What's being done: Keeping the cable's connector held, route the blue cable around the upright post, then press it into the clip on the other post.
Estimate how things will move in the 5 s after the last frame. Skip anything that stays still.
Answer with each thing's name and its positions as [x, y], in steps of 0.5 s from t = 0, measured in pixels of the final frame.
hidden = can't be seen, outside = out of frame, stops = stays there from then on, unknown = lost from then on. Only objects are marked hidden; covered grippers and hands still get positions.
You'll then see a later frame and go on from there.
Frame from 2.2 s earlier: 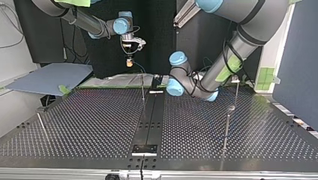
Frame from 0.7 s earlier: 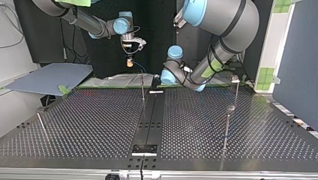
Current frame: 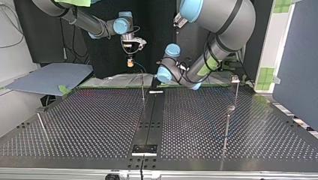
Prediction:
robot's left gripper: [164, 79] [161, 79] [155, 79] [154, 78] [153, 79] [154, 79] [154, 78] [154, 78] [158, 77] stops
robot's right gripper: [131, 63] [132, 63] [133, 63] [134, 63] [134, 63] [134, 63] [134, 63] [134, 63] [135, 63] [136, 63] [139, 62]

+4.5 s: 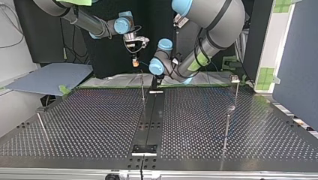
blue cable: [202, 89] [202, 89] [201, 89] [198, 86] [196, 84] [194, 83] [189, 87] [185, 89] [180, 91] [176, 92] [174, 96]
robot's left gripper: [159, 79] [159, 79] [158, 78] [154, 75] [153, 75] [150, 79] [152, 80] [156, 83] [155, 84] [153, 86] [152, 91]
robot's right gripper: [136, 63] [139, 62] [138, 62] [133, 64] [128, 67] [123, 72] [120, 73] [115, 76] [110, 76] [108, 77] [105, 81]

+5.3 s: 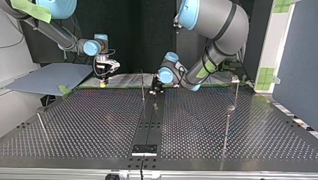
blue cable: [172, 97] [172, 101] [172, 101] [171, 94] [171, 90] [173, 87] stops
robot's left gripper: [153, 93] [157, 95] [156, 94] [153, 87] [150, 85] [147, 76] [146, 77] [146, 77] [145, 71] [151, 65] [157, 60]

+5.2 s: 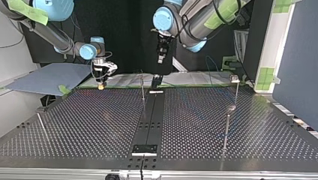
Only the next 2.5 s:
robot's left gripper: [160, 58] [164, 56] [171, 52] [177, 45] stops

